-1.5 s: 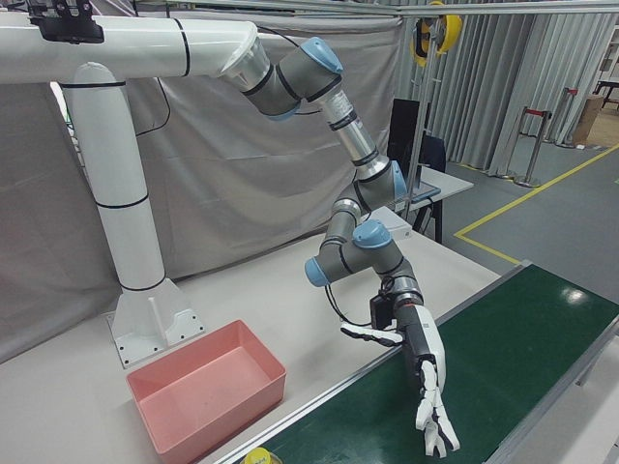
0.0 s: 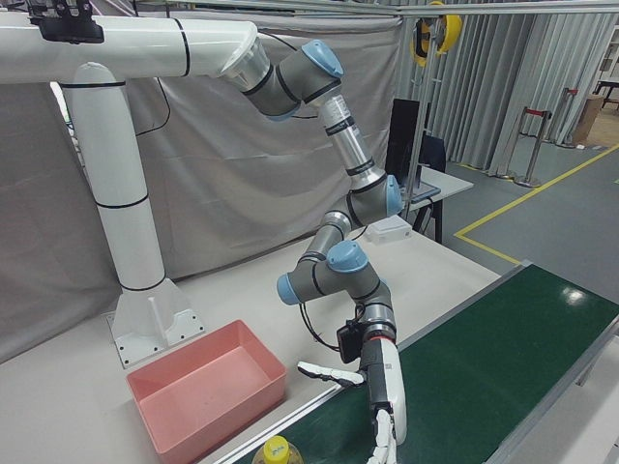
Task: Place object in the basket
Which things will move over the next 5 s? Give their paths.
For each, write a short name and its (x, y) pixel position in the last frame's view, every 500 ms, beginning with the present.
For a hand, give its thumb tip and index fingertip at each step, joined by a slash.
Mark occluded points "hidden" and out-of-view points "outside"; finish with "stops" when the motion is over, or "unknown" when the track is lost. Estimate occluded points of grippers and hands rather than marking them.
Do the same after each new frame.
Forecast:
drink bottle with yellow cap: (277, 459) (283, 459) (289, 458) (294, 457) (299, 457) (301, 455) (295, 441) (287, 395) (279, 349) (264, 317) (232, 322)
white five-fingered robot hand: (299, 366)/(369, 462) (293, 374)/(367, 462) (286, 381)/(362, 462) (276, 386)/(349, 462) (266, 391)/(336, 462) (260, 410)/(318, 462) (262, 442)/(289, 452) (259, 394)/(278, 408) (256, 346)/(266, 364) (245, 312)/(249, 333) (212, 313)/(214, 337)

